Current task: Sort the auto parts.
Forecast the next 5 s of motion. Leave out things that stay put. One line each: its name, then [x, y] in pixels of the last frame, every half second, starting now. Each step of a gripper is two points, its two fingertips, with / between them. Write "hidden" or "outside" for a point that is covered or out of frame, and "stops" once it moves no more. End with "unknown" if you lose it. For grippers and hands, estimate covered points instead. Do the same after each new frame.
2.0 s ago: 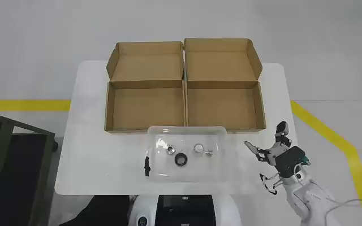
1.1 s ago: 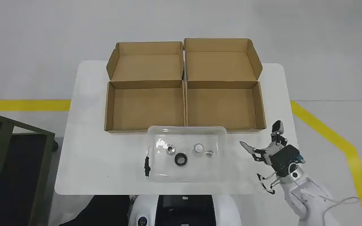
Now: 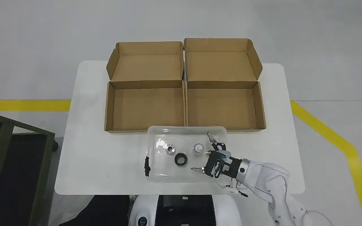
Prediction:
white spray bottle: [198, 149] [198, 149] [200, 147] [205, 142] [210, 137] [213, 132] [221, 128] [221, 120] [214, 115] [209, 104] [207, 103]
robot's right gripper: [191, 171]/[206, 134] [190, 162]/[200, 137] [191, 153]/[195, 143] [192, 153]/[196, 141] [205, 142]/[211, 129] [207, 137]/[212, 122] [221, 133]/[225, 115] [217, 126]/[222, 110] [209, 117]/[215, 106] [204, 104]/[211, 96] [202, 100]/[209, 93]

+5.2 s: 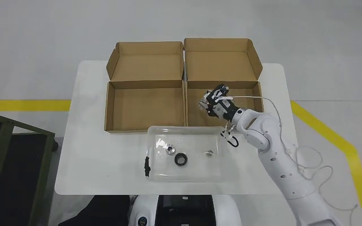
robot's right gripper: [199, 102]/[206, 95] [197, 106]/[209, 94] [192, 118]/[215, 90] [191, 151]/[208, 117] [200, 170]/[213, 134] [203, 163]/[212, 138] [207, 160]/[213, 141] [206, 161]/[212, 141] [208, 161]/[212, 142] [208, 159]/[211, 146] [204, 154]/[205, 149]

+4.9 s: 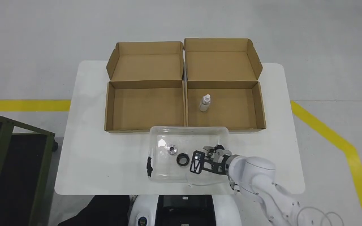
small brush with pale bristles: hidden hidden [201, 141] [207, 133] [213, 126] [217, 118] [218, 112] [225, 108] hidden hidden hidden
robot's right gripper: [206, 155]/[207, 149] [197, 152]/[198, 146] [193, 141]/[196, 135] [191, 134]/[194, 128] [207, 126]/[210, 118] [212, 126]/[215, 118] [210, 114]/[214, 108] [223, 107]/[226, 103] [222, 106]/[225, 102] [220, 107]/[223, 104] [217, 108]/[221, 105]

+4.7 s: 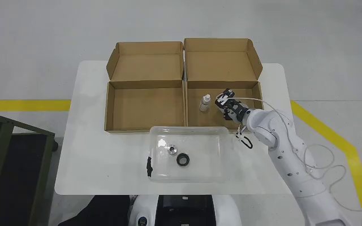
black cylindrical part: [183, 159] [183, 159] [183, 159] [183, 159] [183, 159] [183, 159] [183, 158] [183, 157] [182, 154] [182, 151] [183, 146]
robot's right gripper: [220, 107]/[223, 104] [213, 110]/[222, 101] [207, 116]/[229, 91] [195, 146]/[213, 112] [187, 167]/[198, 134] [184, 169]/[192, 139] [180, 171]/[187, 141] [179, 164]/[182, 149] [179, 163]/[182, 147] [178, 159]/[182, 142] [179, 155]/[183, 136]

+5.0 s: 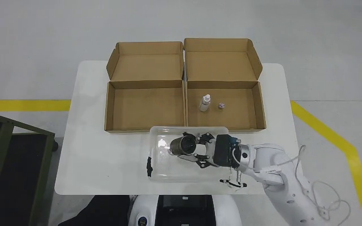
black cylindrical part: [183, 146] [198, 134] [189, 126] [179, 118] hidden hidden hidden hidden hidden [173, 114] [173, 114]
robot's right gripper: [179, 155]/[183, 136] [194, 145]/[200, 123] [193, 134]/[200, 114] [172, 125]/[180, 109] [167, 114]/[175, 101] [165, 116]/[172, 104] [164, 116]/[171, 104] [164, 116]/[171, 104] [154, 124]/[168, 94] [155, 157]/[164, 119] [167, 171]/[171, 137]

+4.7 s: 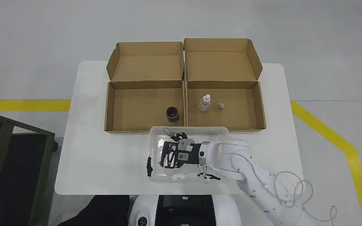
silver metal cylindrical part: hidden hidden hidden hidden hidden [166, 144] [175, 136] [175, 127] [167, 116] [161, 112] hidden
robot's right gripper: [160, 165]/[166, 129] [168, 168]/[173, 135] [169, 162]/[173, 137] [167, 155]/[169, 144] [163, 156]/[165, 144] [155, 150]/[160, 136] [170, 145]/[174, 128] [171, 131]/[176, 116] [159, 120]/[166, 109] [150, 114]/[155, 104] [148, 115]/[153, 106]

